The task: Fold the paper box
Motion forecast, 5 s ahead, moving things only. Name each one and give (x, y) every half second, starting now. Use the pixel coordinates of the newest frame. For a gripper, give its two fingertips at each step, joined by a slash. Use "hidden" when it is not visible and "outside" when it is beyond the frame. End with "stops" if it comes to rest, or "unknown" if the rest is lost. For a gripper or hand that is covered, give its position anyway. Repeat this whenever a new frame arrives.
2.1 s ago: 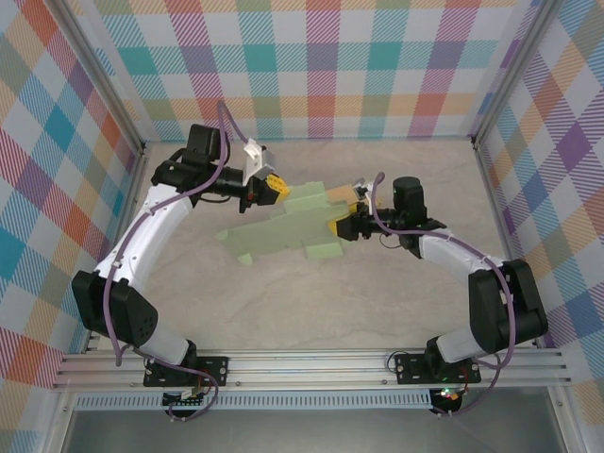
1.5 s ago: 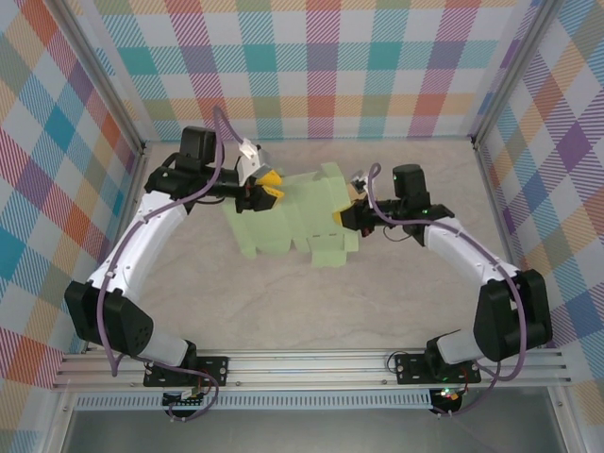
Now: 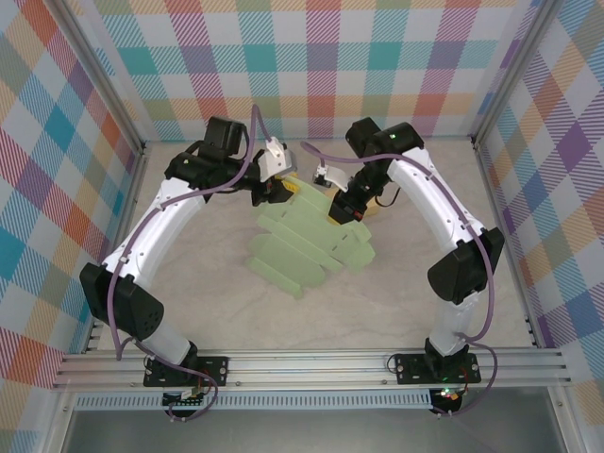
light green paper box: (307, 236) (306, 243) (303, 249) (297, 247) (297, 251) (296, 254) (296, 255) (296, 256) (301, 258) (307, 261) (307, 260)
robot's left gripper: (297, 180)/(298, 190) (298, 195)/(298, 195) (286, 203)/(286, 204) (273, 208)/(274, 208) (271, 212)/(271, 212) (268, 209)/(276, 220) (275, 203)/(281, 217) (278, 209)/(281, 215) (278, 218)/(280, 225) stops
robot's right gripper: (332, 221)/(332, 221) (334, 232)/(341, 218) (352, 209)/(372, 202) (337, 202)/(350, 200) (324, 218)/(335, 214) (323, 217)/(323, 217) (322, 219)/(322, 219) (322, 220)/(323, 219) (321, 218)/(322, 216) (322, 211)/(322, 210) (322, 209)/(322, 209)

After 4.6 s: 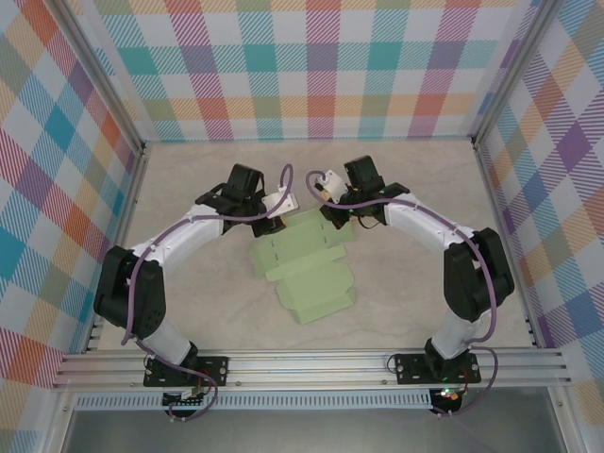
light green paper box: (308, 261) (307, 259) (306, 256) (308, 249) (309, 252) (311, 258) (313, 264) (317, 259) stops
robot's left gripper: (280, 212)/(284, 223) (279, 216)/(282, 227) (279, 223)/(280, 224) (282, 217)/(283, 218) (283, 218)/(283, 220) (287, 223)/(287, 224) stops
robot's right gripper: (322, 210)/(322, 210) (321, 209)/(322, 208) (323, 210)/(331, 204) (338, 207)/(352, 210) (322, 203)/(339, 207) (313, 211)/(326, 215) (325, 219)/(336, 222) (353, 243)/(365, 248) (344, 242)/(357, 246) (340, 230)/(349, 234) (335, 227)/(343, 231)

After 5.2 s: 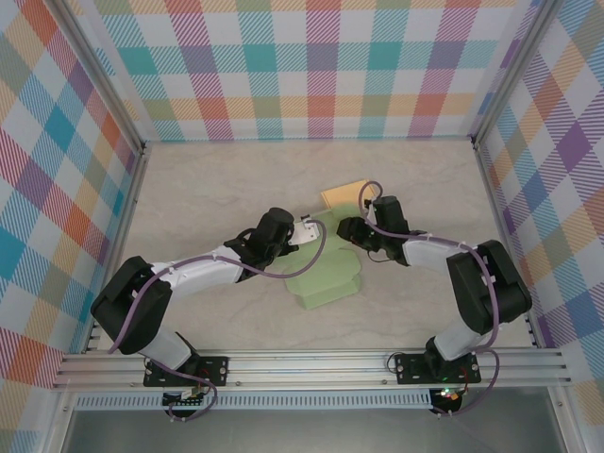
light green paper box: (319, 257) (319, 257) (320, 254) (322, 253) (325, 254) (327, 255) (327, 256) (327, 252) stops
robot's left gripper: (290, 223)/(290, 223) (290, 223)/(290, 223) (291, 221)/(291, 222) (294, 222)/(294, 222) (299, 220)/(299, 220) (309, 225)/(309, 225) (308, 223)/(308, 223) (312, 218)/(312, 219) (316, 214)/(316, 214) (316, 218)/(316, 218) (315, 218)/(315, 219)
robot's right gripper: (339, 229)/(349, 234) (343, 236)/(355, 241) (334, 231)/(342, 235) (329, 235)/(336, 239) (366, 220)/(377, 226) (387, 202)/(392, 206) (369, 211)/(375, 214) (364, 213)/(370, 216) (362, 218)/(368, 221) (360, 230)/(369, 234) (353, 232)/(364, 234)

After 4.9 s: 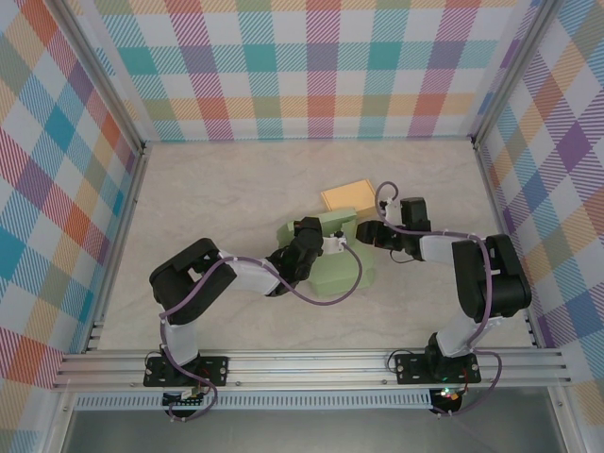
light green paper box: (329, 251) (330, 251) (330, 253) (332, 254) (336, 253) (340, 251) (341, 247) (342, 243) (346, 241) (356, 241) (353, 242)
robot's left gripper: (315, 218)/(315, 219) (315, 218)/(315, 219) (313, 220)/(313, 220) (315, 222)/(315, 222) (315, 215)/(319, 227) (273, 195)/(308, 209) (236, 214)/(272, 208) (261, 213)/(295, 208) (273, 213)/(307, 210) (290, 216)/(322, 214) (291, 232)/(323, 229)
robot's right gripper: (355, 232)/(365, 234) (350, 235)/(362, 235) (349, 232)/(361, 231) (348, 227)/(356, 226) (351, 224)/(353, 224) (356, 218)/(358, 217) (360, 211)/(361, 210) (358, 211)/(360, 211) (363, 207)/(365, 206) (374, 211)/(375, 211) (373, 212)/(375, 211)

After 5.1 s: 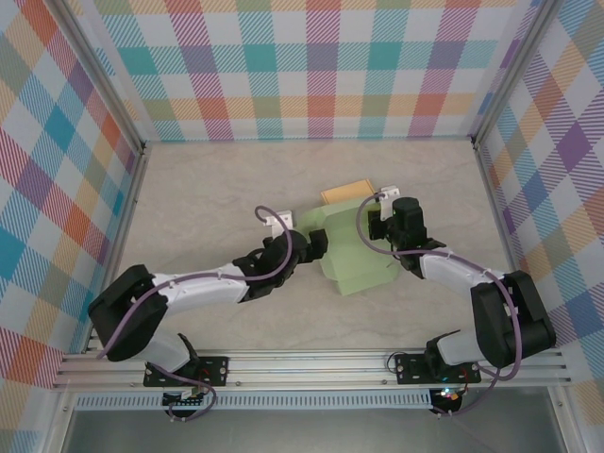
robot's left gripper: (287, 236)/(319, 232) (283, 260)/(306, 256) (313, 247)/(336, 244) (310, 250)/(333, 246) (307, 252)/(333, 247) (320, 235)/(344, 231) (328, 232)/(353, 231) (333, 228)/(356, 235) (274, 211)/(295, 215) (280, 223)/(298, 229) (306, 230)/(321, 238)

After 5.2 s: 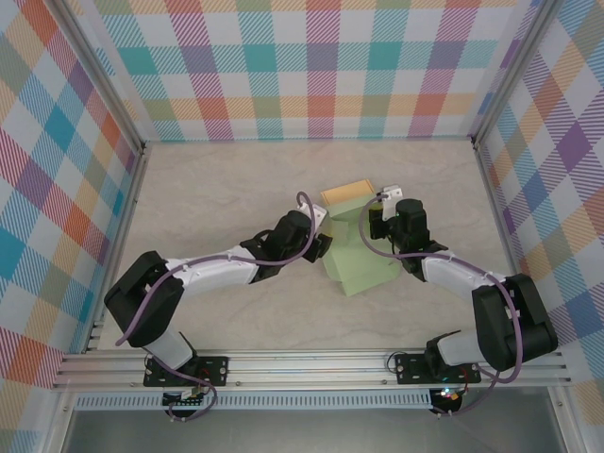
light green paper box: (360, 243) (362, 244) (361, 244) (356, 243) (349, 240) (334, 237) (320, 239) (315, 242) (311, 244) (306, 244) (303, 243)
robot's left gripper: (311, 227)/(327, 236) (314, 226)/(331, 238) (314, 224)/(330, 238) (313, 223)/(328, 237) (316, 215)/(326, 222) (303, 203)/(308, 205) (277, 201)/(283, 201) (267, 209)/(288, 210) (258, 218)/(286, 219) (274, 225)/(284, 227) (267, 223)/(267, 223)
robot's right gripper: (371, 210)/(373, 209) (373, 209)/(375, 209) (372, 210)/(374, 209) (371, 210)/(373, 209) (370, 210)/(372, 210) (359, 212)/(361, 211) (339, 213)/(341, 213) (332, 210)/(334, 210) (337, 218)/(339, 218) (338, 218)/(340, 218) (327, 226)/(329, 226)

